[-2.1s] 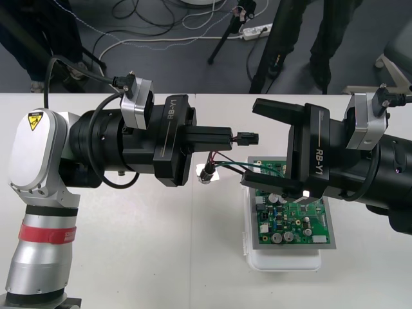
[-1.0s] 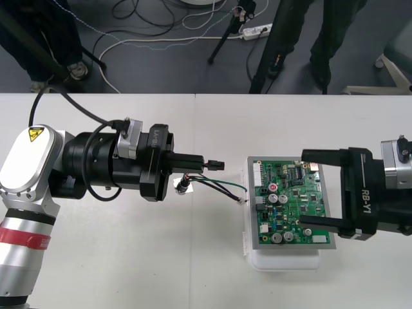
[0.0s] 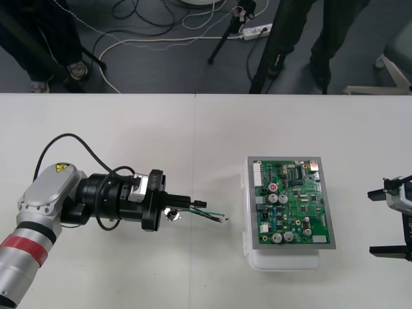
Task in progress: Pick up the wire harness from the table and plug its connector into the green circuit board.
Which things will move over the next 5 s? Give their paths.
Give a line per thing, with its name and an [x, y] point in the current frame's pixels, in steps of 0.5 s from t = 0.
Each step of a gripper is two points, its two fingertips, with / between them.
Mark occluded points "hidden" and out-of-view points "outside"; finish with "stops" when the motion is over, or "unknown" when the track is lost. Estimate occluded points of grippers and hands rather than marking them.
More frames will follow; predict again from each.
wire harness with black connector: [193, 212] [202, 224] [209, 222] [218, 211] [223, 209] [229, 212] stops
robot's left gripper: [186, 207]/[186, 206] [199, 224]/[199, 223] [205, 214]/[205, 214] [218, 203]/[218, 203] [225, 204]/[225, 203] [233, 208]/[233, 207] [234, 209]/[234, 208] [234, 209]/[234, 208] [236, 210]/[236, 209] [237, 210]/[237, 209] [239, 211]/[240, 211]
robot's right gripper: [369, 244]/[367, 197] [380, 239]/[381, 195] [372, 235]/[369, 192] [359, 227]/[354, 185] [354, 220]/[345, 180] [344, 221]/[336, 181] [336, 216]/[328, 176] [325, 217]/[321, 177] stops

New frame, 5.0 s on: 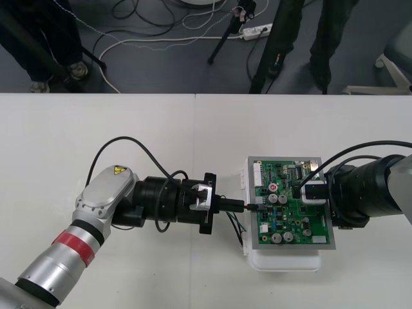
robot's left gripper: [239, 211]/[240, 211] [242, 211]/[242, 210] [242, 211]/[242, 210] [237, 225]/[239, 190] [209, 220]/[212, 182] [162, 224]/[168, 186] [103, 217]/[112, 177] [57, 213]/[72, 171] [27, 221]/[49, 174] [18, 227]/[40, 178] [18, 230]/[42, 181]
robot's right gripper: [325, 218]/[320, 178] [325, 218]/[320, 178] [325, 218]/[320, 178] [326, 217]/[321, 177] [334, 212]/[329, 172] [357, 214]/[355, 172] [358, 211]/[357, 165] [374, 207]/[371, 156] [405, 217]/[393, 162] outside/[406, 154] outside/[405, 160]

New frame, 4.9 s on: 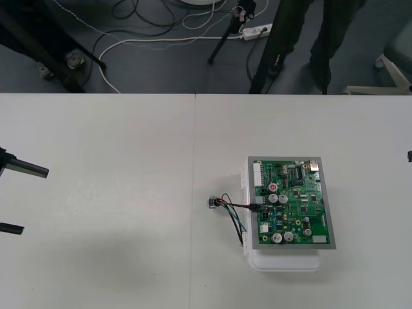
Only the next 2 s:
robot's right gripper: outside/[406, 159] outside/[400, 163] [411, 224]/[396, 166] stops

